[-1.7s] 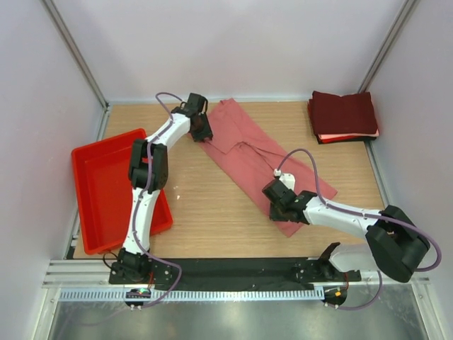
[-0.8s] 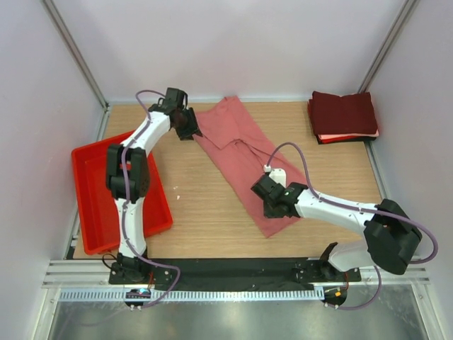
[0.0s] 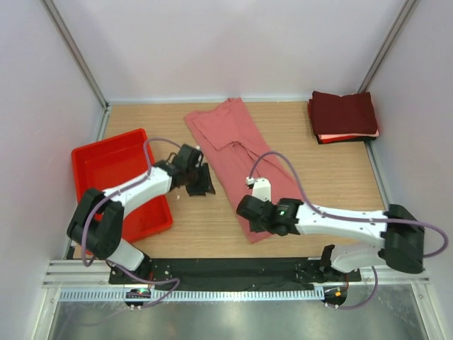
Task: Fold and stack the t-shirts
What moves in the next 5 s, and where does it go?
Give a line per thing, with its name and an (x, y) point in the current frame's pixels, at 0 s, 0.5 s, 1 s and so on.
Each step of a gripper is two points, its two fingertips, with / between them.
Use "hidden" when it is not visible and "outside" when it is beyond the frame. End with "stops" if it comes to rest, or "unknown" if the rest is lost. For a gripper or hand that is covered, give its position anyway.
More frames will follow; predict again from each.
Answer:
pink t-shirt: (245, 169) (244, 169) (244, 169) (244, 169) (240, 173) (237, 175) stops
robot's left gripper: (206, 194)/(214, 192) (240, 227)/(250, 224) (243, 238)/(252, 235) (250, 238)/(252, 237) (227, 239)/(227, 239) (205, 241)/(211, 239) (205, 241)/(215, 238) (207, 241)/(217, 238) (216, 239)/(217, 239) (200, 239)/(211, 237) (228, 172)/(236, 169)
robot's right gripper: (252, 222)/(257, 221) (284, 197)/(287, 197) (286, 204)/(290, 205) (285, 207)/(291, 207) (277, 204)/(294, 207) (279, 225)/(290, 227) (282, 228)/(291, 231) (285, 228)/(295, 232) (287, 231)/(290, 232) (284, 232)/(288, 233) (281, 216)/(286, 218)

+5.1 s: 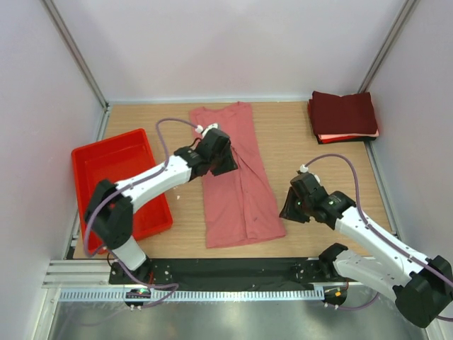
robot's left gripper: (229, 169)/(237, 167) (241, 164)/(247, 163) (242, 169)/(242, 168) (239, 169)/(239, 169) (238, 170)/(238, 170) (225, 172)/(232, 171) (195, 231)/(203, 229) (200, 245)/(208, 241) (210, 245)/(210, 245) (211, 246)/(211, 246) (217, 233)/(217, 233)
robot's right gripper: (281, 216)/(285, 217) (273, 216)/(276, 216) (276, 213)/(279, 214) (279, 216)/(283, 216) (284, 227)/(289, 228) (282, 234)/(285, 235) (284, 234)/(284, 234) (283, 231)/(283, 231) (284, 231)/(284, 231) (286, 231)/(286, 231) (283, 219)/(283, 219)

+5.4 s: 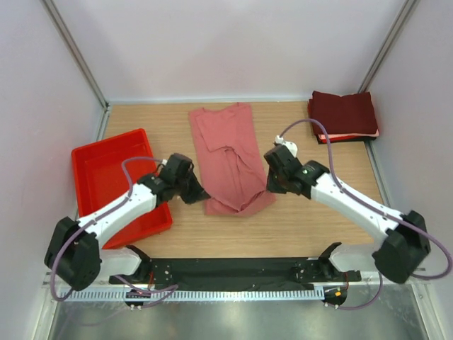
pink t-shirt: (231, 162) (229, 153) (228, 148) (228, 146) (228, 146) (228, 146) (228, 146) (228, 147) (233, 153) (239, 162) (241, 164)
robot's left gripper: (208, 196)/(208, 196) (203, 161)/(203, 161) (198, 151)/(198, 151) (198, 147)/(198, 146) (185, 140)/(190, 136) (196, 179)/(202, 176) (198, 188)/(205, 185) (204, 186)/(204, 186) (204, 189)/(204, 189) (200, 204)/(204, 203) (219, 175)/(222, 174)
robot's right gripper: (270, 187)/(270, 187) (260, 145)/(260, 145) (258, 132)/(258, 132) (254, 130)/(254, 130) (257, 134)/(271, 135) (259, 168)/(270, 168) (262, 178)/(268, 178) (267, 179)/(267, 179) (277, 188)/(277, 188) (280, 202)/(284, 203) (280, 193)/(289, 195)

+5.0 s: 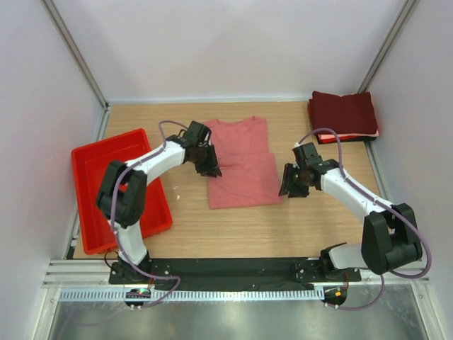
robot's left gripper: (218, 176)/(221, 175) (208, 155)/(211, 153) (205, 166)/(211, 164) (203, 164)/(210, 161) (203, 166)/(211, 164) (205, 160)/(212, 158) (211, 161)/(211, 161) (206, 162)/(206, 162) (199, 161)/(205, 158) (200, 194)/(208, 191) (201, 206)/(211, 202)
robot's right gripper: (280, 194)/(288, 196) (280, 188)/(289, 190) (273, 167)/(284, 170) (267, 164)/(275, 167) (268, 162)/(273, 163) (267, 161)/(273, 162) (269, 159)/(269, 159) (268, 156)/(268, 156) (266, 155)/(277, 160) (277, 184)/(290, 190) (276, 192)/(285, 196)

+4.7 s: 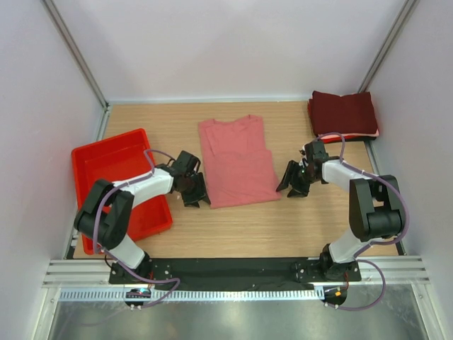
pink t-shirt: (238, 162) (238, 162) (239, 164) (240, 167) (241, 167) (241, 159) (239, 153) (237, 151) stops
robot's left gripper: (200, 206)/(209, 202) (206, 205)/(214, 201) (211, 204)/(211, 204) (212, 211)/(212, 211) (211, 194)/(211, 194) (206, 157)/(206, 157) (201, 138)/(201, 138) (197, 134)/(198, 133) (190, 128)/(195, 125) (204, 139)/(208, 137) (200, 134)/(204, 131)
robot's right gripper: (277, 190)/(287, 196) (275, 193)/(284, 198) (281, 195)/(281, 195) (287, 200)/(287, 200) (291, 180)/(291, 180) (283, 142)/(283, 142) (268, 117)/(268, 117) (257, 115)/(257, 115) (256, 120)/(267, 126) (260, 144)/(270, 147) (265, 160)/(266, 161)

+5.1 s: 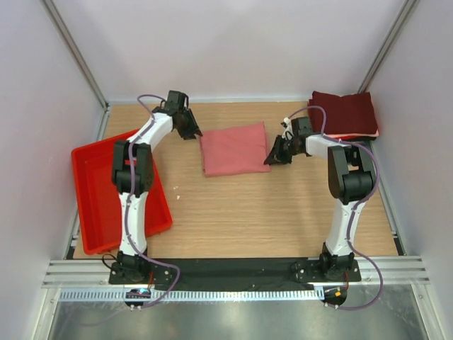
pink t-shirt: (234, 149) (241, 155) (244, 158) (244, 158) (244, 158) (244, 158) (243, 158) (243, 158) (241, 158) (236, 156) (242, 154)
robot's left gripper: (198, 137)/(202, 135) (213, 166)/(219, 164) (212, 172)/(218, 171) (210, 173)/(217, 171) (218, 135)/(225, 133) (217, 135)/(222, 131) (207, 130)/(213, 127) (197, 135)/(204, 131) (193, 136)/(200, 133) (190, 141)/(197, 138) (188, 142)/(196, 139)
robot's right gripper: (265, 163)/(266, 164) (271, 179)/(278, 182) (259, 148)/(259, 148) (267, 141)/(267, 141) (272, 136)/(272, 136) (273, 156)/(274, 157) (278, 147)/(290, 154) (267, 153)/(281, 159) (263, 153)/(274, 157) (260, 154)/(260, 154) (266, 148)/(266, 148)

